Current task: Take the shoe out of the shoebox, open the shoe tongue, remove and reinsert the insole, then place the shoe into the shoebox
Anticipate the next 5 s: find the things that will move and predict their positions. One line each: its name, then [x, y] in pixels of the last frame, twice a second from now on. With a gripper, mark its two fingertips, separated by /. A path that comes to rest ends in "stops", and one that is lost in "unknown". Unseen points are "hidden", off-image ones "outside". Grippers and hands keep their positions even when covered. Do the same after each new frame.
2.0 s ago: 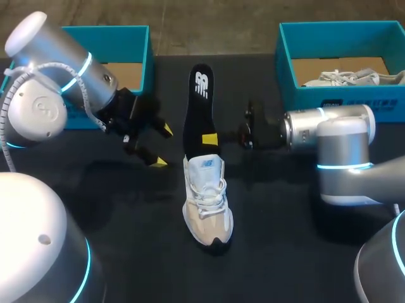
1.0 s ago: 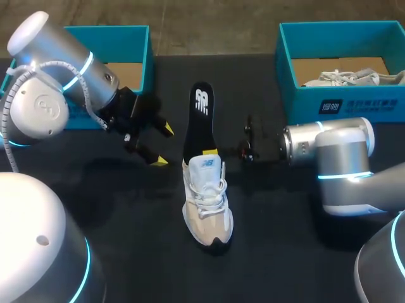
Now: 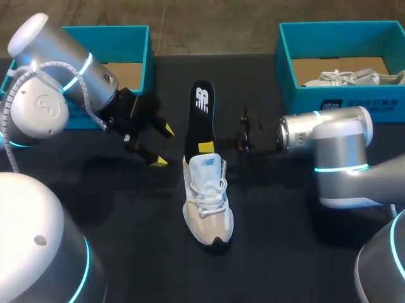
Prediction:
black insole with white logo: [202, 138] [202, 144] [202, 151] [203, 155] [203, 159] [203, 163] [203, 163] [203, 166] [203, 171] [204, 173] [204, 175]
robot's left gripper: [170, 137]/[165, 163] [171, 138]/[165, 163] [171, 138]/[166, 164] [171, 138]/[166, 163] [171, 139]/[165, 165] [170, 139]/[165, 165] [171, 139]/[165, 165] [170, 134]/[164, 160] [173, 127]/[168, 154] [174, 127]/[169, 154] [173, 130]/[168, 157]
robot's right gripper: [199, 148]/[199, 146] [198, 150]/[198, 149] [198, 161]/[198, 161] [198, 153]/[198, 151] [198, 147]/[198, 147] [200, 160]/[200, 160] [197, 155]/[197, 152] [198, 151]/[198, 151] [197, 159]/[197, 159] [195, 156]/[195, 155] [195, 154]/[195, 154]

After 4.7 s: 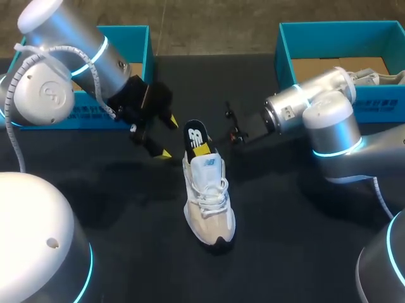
black insole with white logo: [204, 172] [204, 177] [204, 182] [205, 184] [205, 186] [206, 188] [207, 190] stops
robot's right gripper: [195, 154]/[195, 153] [197, 157]/[197, 157] [197, 166]/[197, 166] [193, 159]/[194, 158] [194, 155]/[194, 155] [194, 166]/[194, 166] [192, 164]/[193, 163] [189, 157]/[191, 155] [195, 155]/[195, 155] [192, 164]/[192, 164] [188, 159]/[189, 158]

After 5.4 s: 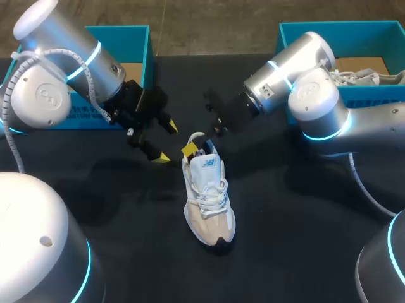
robot's left gripper: [173, 134]/[167, 160] [172, 133]/[165, 159] [162, 127]/[157, 154] [146, 115]/[137, 142] [126, 89]/[116, 117] [103, 73]/[95, 102] stops
robot's right gripper: [184, 154]/[186, 153] [181, 140]/[184, 136] [190, 127]/[190, 126] [199, 130]/[199, 130] [200, 130]/[200, 130] [200, 138]/[200, 138] [195, 145]/[195, 145] [204, 155]/[204, 155] [207, 166]/[207, 166] [206, 170]/[206, 170] [205, 160]/[205, 160]

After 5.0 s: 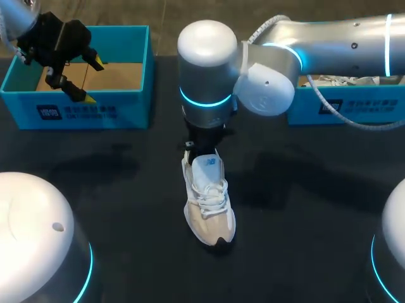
robot's right gripper: [205, 160]/[205, 160] [204, 156]/[204, 156] [202, 160]/[202, 160] [206, 161]/[206, 161] [200, 166]/[200, 166] [199, 163]/[199, 163] [200, 158]/[200, 158] [205, 161]/[205, 161] [200, 169]/[207, 167] [191, 171]/[222, 164] [190, 166]/[223, 158]

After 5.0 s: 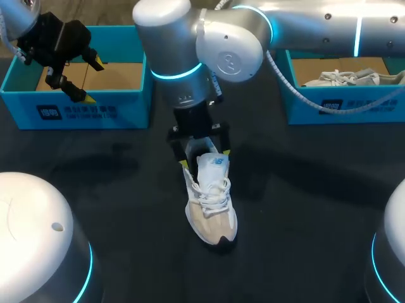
robot's right gripper: [190, 166]/[223, 158] [193, 154]/[228, 146] [197, 160]/[222, 155] [201, 177]/[217, 174] [208, 173]/[213, 172] [207, 169]/[217, 167] [204, 167]/[213, 164] [201, 149]/[212, 142] [202, 151]/[214, 128] [205, 152]/[207, 124] [199, 149]/[200, 133]

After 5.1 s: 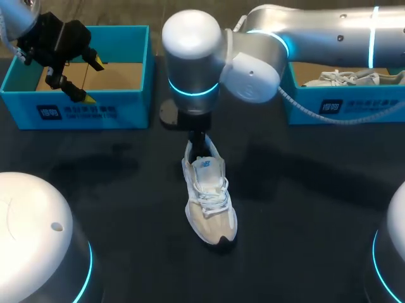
white and beige sneaker: [209, 190] [209, 189] [208, 189] [208, 191] [208, 191] [199, 193] [205, 186] [210, 176] [209, 172] [213, 167] [237, 143]
black insole with white logo: [209, 192] [209, 191] [208, 191] [208, 193] [208, 193] [199, 195] [205, 189] [210, 179] [209, 174] [213, 169] [236, 146]
robot's right gripper: [199, 150]/[200, 135] [200, 151]/[200, 139] [200, 151]/[200, 138] [200, 148]/[201, 134] [201, 149]/[201, 139] [202, 149]/[202, 145] [205, 142]/[205, 138] [209, 123]/[209, 118] [209, 116]/[209, 111] [209, 116]/[209, 111] [226, 99]/[226, 95]

